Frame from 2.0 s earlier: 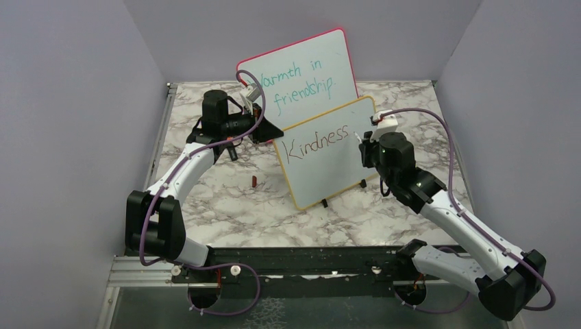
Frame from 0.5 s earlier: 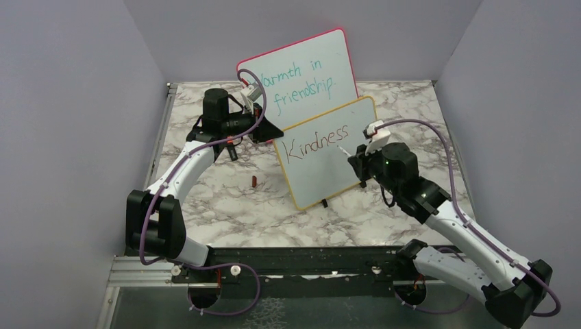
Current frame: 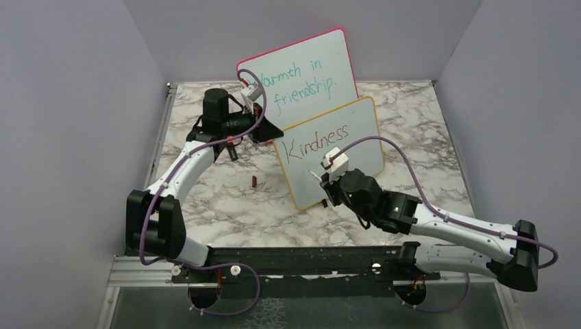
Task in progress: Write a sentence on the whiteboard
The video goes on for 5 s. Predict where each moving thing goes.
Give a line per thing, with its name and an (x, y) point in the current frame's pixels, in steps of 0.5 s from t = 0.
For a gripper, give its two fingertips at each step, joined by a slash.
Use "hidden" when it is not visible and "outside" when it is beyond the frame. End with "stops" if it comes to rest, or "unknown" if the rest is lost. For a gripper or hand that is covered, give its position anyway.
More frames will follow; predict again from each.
white marker pen: (322, 181) (317, 183) (312, 185) (310, 185) (308, 186) (307, 187) (307, 187) (310, 184) stops
robot's right gripper: (322, 181)/(325, 179) (315, 184)/(317, 182) (310, 183)/(313, 181) (309, 183)/(311, 181) (307, 183)/(309, 182) (306, 187)/(308, 185) (311, 188)/(313, 186) (312, 181)/(314, 179) (311, 178)/(313, 176) (310, 177)/(313, 175) (313, 183)/(316, 182)

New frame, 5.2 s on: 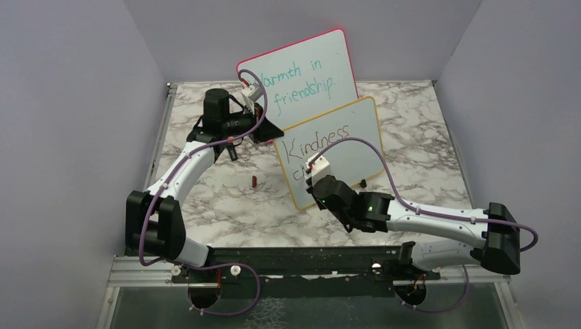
white marker pen: (311, 185) (312, 185) (313, 184) (314, 184) (315, 184) (316, 183) (318, 182) (323, 178) (322, 176) (320, 178) (321, 181)
robot's right gripper: (314, 186)/(316, 184) (314, 188)/(316, 186) (314, 183)/(317, 181) (315, 181)/(317, 180) (318, 182)/(321, 180) (320, 185)/(322, 184) (321, 183)/(323, 182) (325, 179)/(327, 178) (323, 177)/(326, 175) (321, 179)/(323, 178) (323, 184)/(325, 182)

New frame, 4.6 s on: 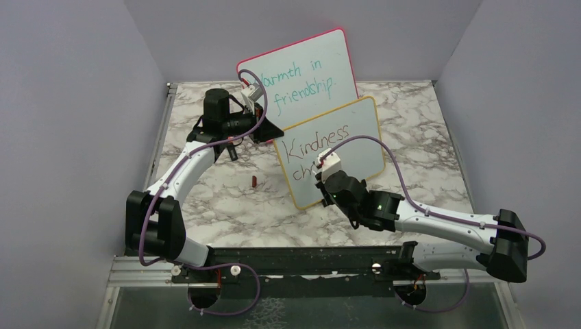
white marker pen: (320, 180) (321, 182) (325, 176) (326, 177) (326, 177) (327, 177) (330, 175) stops
robot's right gripper: (321, 181)/(324, 179) (324, 184)/(327, 182) (328, 178)/(330, 176) (327, 176)/(330, 174) (329, 179)/(331, 177) (331, 181)/(333, 179) (333, 177)/(335, 176) (331, 173)/(334, 172) (333, 177)/(335, 176) (333, 178)/(335, 177) (333, 173)/(336, 172)

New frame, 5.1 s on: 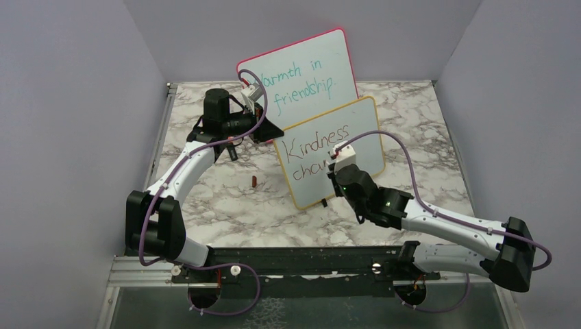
white marker pen: (333, 171) (337, 169) (339, 170) (343, 168) (344, 165) stops
robot's right gripper: (333, 172)/(336, 171) (338, 171)/(340, 170) (339, 175)/(342, 174) (344, 172)/(346, 171) (345, 167)/(348, 166) (342, 167)/(345, 166) (341, 170)/(344, 169) (344, 174)/(346, 172) (347, 171)/(349, 170) stops

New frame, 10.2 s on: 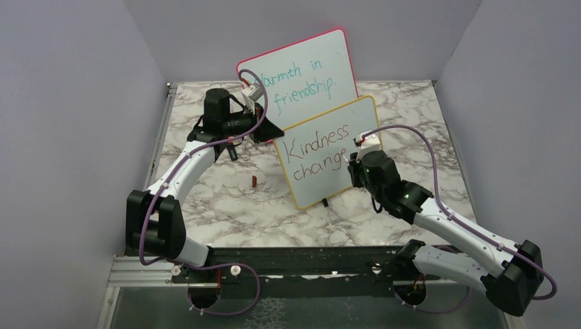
robot's right gripper: (349, 167)/(352, 166) (352, 168)/(355, 167) (355, 166)/(358, 165) (360, 161)/(363, 161) (357, 159)/(360, 159) (355, 160)/(358, 159) (354, 162)/(357, 162) stops

